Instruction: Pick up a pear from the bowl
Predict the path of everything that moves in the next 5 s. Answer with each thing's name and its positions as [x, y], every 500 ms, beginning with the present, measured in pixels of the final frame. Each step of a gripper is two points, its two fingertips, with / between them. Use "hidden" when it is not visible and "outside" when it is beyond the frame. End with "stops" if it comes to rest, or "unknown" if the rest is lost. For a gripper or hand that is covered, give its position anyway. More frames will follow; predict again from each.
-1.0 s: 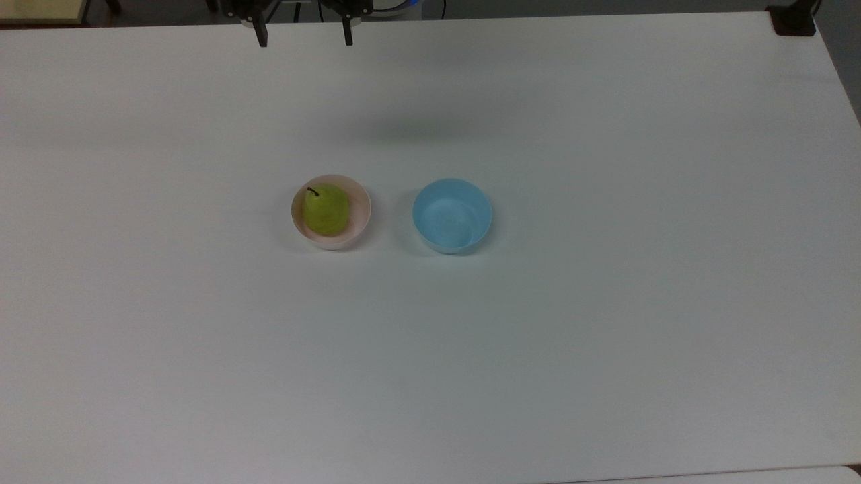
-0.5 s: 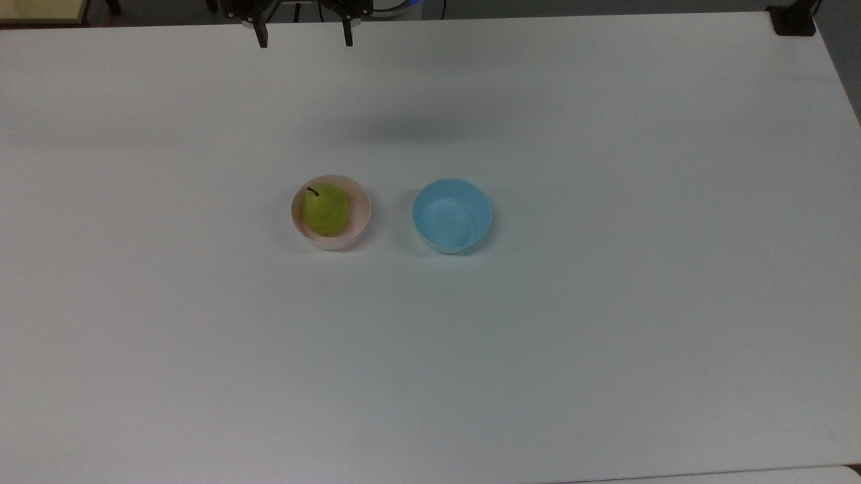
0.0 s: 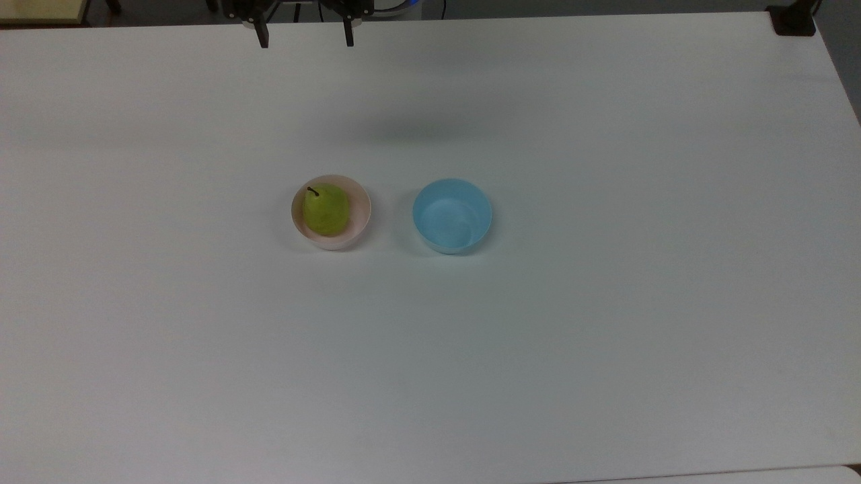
green pear: [327, 210] [327, 210] [327, 210] [327, 210] [327, 210] [325, 212] [311, 181] [300, 150] [236, 139] [158, 174] [131, 218]
gripper: [266, 32]/[343, 24] [263, 51]/[336, 31] [279, 157]/[343, 138] [291, 193]/[350, 176] [299, 211]/[354, 194] [314, 212]/[350, 203] [295, 176]/[337, 167] [287, 125]/[333, 116] [212, 129]/[259, 120] [134, 177]/[178, 168] [109, 231]/[149, 224]

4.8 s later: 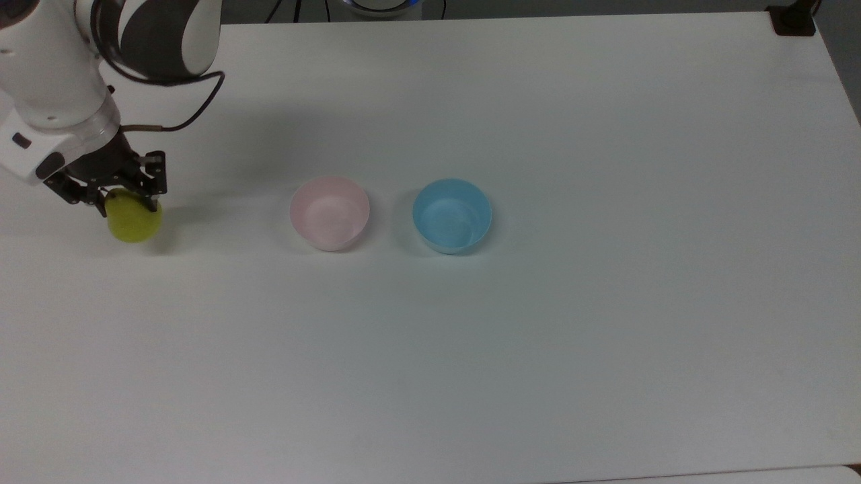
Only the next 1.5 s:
gripper: [117, 225]/[159, 218] [115, 236]/[155, 229] [82, 221]/[150, 209] [169, 70]/[248, 64]

